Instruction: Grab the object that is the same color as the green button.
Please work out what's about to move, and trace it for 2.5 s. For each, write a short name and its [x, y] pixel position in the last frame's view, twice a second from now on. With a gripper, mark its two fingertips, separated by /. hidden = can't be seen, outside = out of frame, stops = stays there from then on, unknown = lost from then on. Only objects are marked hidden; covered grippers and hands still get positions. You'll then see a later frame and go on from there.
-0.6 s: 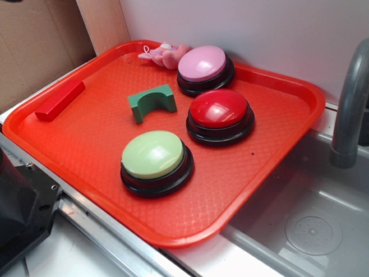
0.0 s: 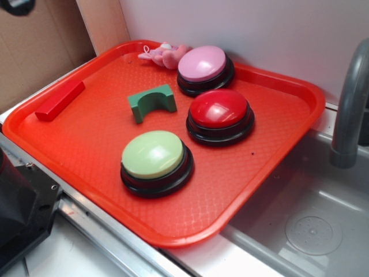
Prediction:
green arch block: [152, 103] [152, 103] [152, 103] [152, 103] [146, 101] [125, 77]
robot's right gripper: outside/[32, 9] [95, 25]/[109, 45] [139, 61]/[151, 84] [146, 88]/[156, 111] [145, 101]/[152, 115] [129, 80]/[134, 90]

